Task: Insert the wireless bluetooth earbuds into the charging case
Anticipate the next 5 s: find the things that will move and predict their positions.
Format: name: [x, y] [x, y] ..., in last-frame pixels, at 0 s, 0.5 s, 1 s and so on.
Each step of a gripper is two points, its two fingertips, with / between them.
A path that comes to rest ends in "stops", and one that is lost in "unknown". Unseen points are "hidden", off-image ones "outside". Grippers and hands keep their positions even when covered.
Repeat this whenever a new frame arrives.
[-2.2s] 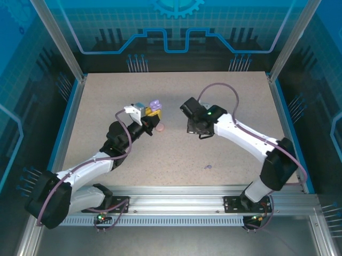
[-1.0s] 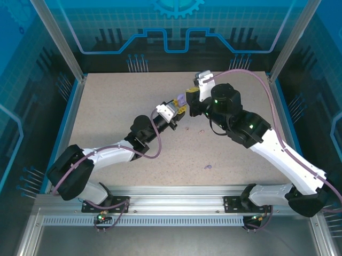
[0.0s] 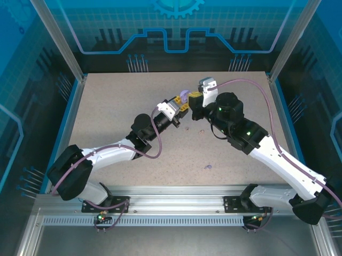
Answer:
purple charging case: [185, 97] [185, 95] [186, 96] [187, 97] [189, 97] [187, 98] [184, 99] [181, 100] stops
purple earbud: [187, 97] [187, 96] [187, 96] [187, 97] hidden hidden hidden hidden [215, 113] stops
robot's left gripper: [185, 98]/[188, 102] [186, 98]/[189, 101] [186, 98]/[189, 101] [187, 100]/[190, 103] [189, 100]/[192, 103] [189, 100]/[192, 103] [187, 99]/[190, 102] [181, 104]/[184, 107] stops
robot's right gripper: [190, 95]/[191, 94] [190, 95]/[191, 94] [190, 95]/[191, 95] [190, 98]/[190, 97] [188, 100]/[189, 99] [192, 99]/[197, 97] [201, 95]/[210, 93] [210, 103]/[223, 109] [209, 101]/[219, 105] [211, 108]/[218, 110] [213, 113]/[217, 115]

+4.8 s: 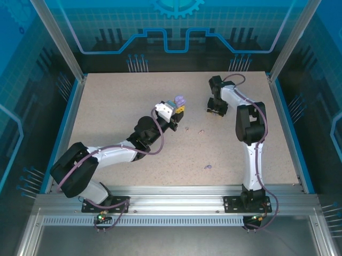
purple charging case: [180, 101] [180, 101] [178, 100] [168, 101] [166, 104] [165, 104] [165, 103] stops
purple earbud: [215, 113] [215, 113] hidden hidden hidden hidden [183, 158] [183, 158] [183, 158] [183, 158] hidden
robot's left gripper: [179, 104]/[182, 106] [179, 104]/[183, 106] [177, 102]/[181, 104] [168, 104]/[171, 106] [166, 106]/[169, 109] [166, 106]/[169, 109] [165, 106]/[169, 108] stops
robot's right gripper: [212, 113]/[218, 115] [214, 113]/[216, 114] [212, 116]/[214, 116] [191, 143]/[193, 144] [187, 157]/[190, 157] [180, 157]/[189, 159] [173, 156]/[182, 156] [178, 154]/[186, 151] [179, 156]/[184, 154] stops

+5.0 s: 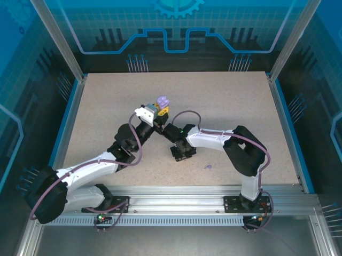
purple charging case: [163, 102] [163, 102] [164, 102] [172, 102] [179, 94] [180, 92] stops
robot's left gripper: [163, 105]/[167, 107] [163, 104]/[167, 106] [164, 105]/[168, 107] [173, 104]/[176, 107] [180, 96]/[183, 99] [182, 93]/[185, 97] [182, 94]/[185, 97] stops
robot's right gripper: [180, 158]/[184, 157] [181, 158]/[183, 157] [188, 145]/[189, 144] [202, 100]/[203, 100] [190, 83]/[190, 83] [181, 89]/[182, 89] [184, 90]/[185, 89] [184, 90]/[184, 90] [184, 91]/[184, 91] [183, 94]/[183, 94] [183, 95]/[183, 95]

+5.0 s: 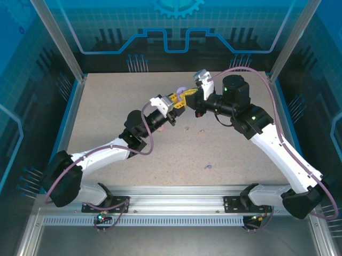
purple charging case: [182, 93] [182, 93] [182, 93] [182, 93] [182, 94] [182, 94] [182, 95] [183, 95] [180, 96] [176, 99] [172, 100]
purple earbud: [180, 97] [182, 93] [180, 94] [180, 95] [180, 95] [180, 95] [180, 96] [180, 97] hidden [174, 101] [171, 102]
robot's left gripper: [183, 96]/[186, 99] [183, 95]/[186, 98] [183, 95]/[186, 98] [183, 96]/[186, 99] [183, 96]/[186, 100] [184, 97]/[187, 100] [184, 97]/[187, 100] [184, 97]/[187, 101] [183, 96]/[186, 99] [175, 101]/[179, 104] [173, 102]/[176, 105]
robot's right gripper: [184, 95]/[184, 95] [186, 90]/[186, 90] [184, 91]/[184, 91] [184, 93]/[184, 93] [183, 92]/[183, 92] [183, 92]/[183, 92] [184, 95]/[184, 94] [181, 98]/[186, 92] [190, 91]/[202, 86] [209, 136]/[221, 141] [203, 161]/[215, 167]

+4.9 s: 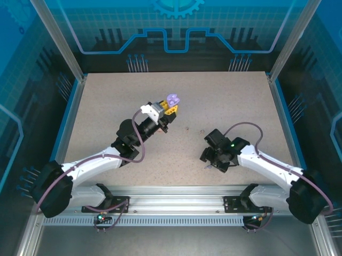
purple earbud: [208, 167] hidden hidden [206, 166] [206, 166] hidden hidden hidden [202, 163] stops
robot's right gripper: [205, 159]/[217, 166] [199, 163]/[210, 169] [197, 158]/[208, 164] [196, 153]/[209, 155] [197, 159]/[206, 158] [202, 166]/[210, 164] [203, 166]/[209, 165] [200, 164]/[207, 163] [196, 161]/[204, 160] [197, 161]/[204, 160] [199, 162]/[204, 161]

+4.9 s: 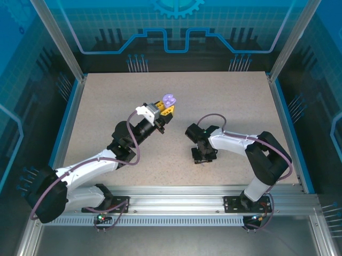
purple charging case: [169, 100] [169, 100] [169, 101] [170, 102] [173, 102] [179, 98] [181, 96] stops
purple earbud: [168, 102] [168, 102] [168, 103] [169, 104] [172, 104] [178, 100] [180, 98] stops
purple earbud: [202, 163] [202, 163] hidden hidden hidden [191, 89] [188, 91] [184, 95] stops
robot's left gripper: [169, 103]/[172, 106] [169, 103]/[172, 106] [169, 103]/[173, 106] [170, 104]/[173, 107] [173, 104]/[176, 107] [181, 101]/[183, 104] [182, 98]/[184, 101] stops
robot's right gripper: [199, 162]/[204, 161] [200, 162]/[204, 162] [201, 161]/[202, 161] [202, 137]/[203, 137] [204, 91]/[204, 91] [195, 82]/[196, 82] [188, 90]/[188, 89] [187, 92]/[187, 92] [188, 95]/[188, 95] [185, 95]/[189, 92] [190, 82]/[200, 79]

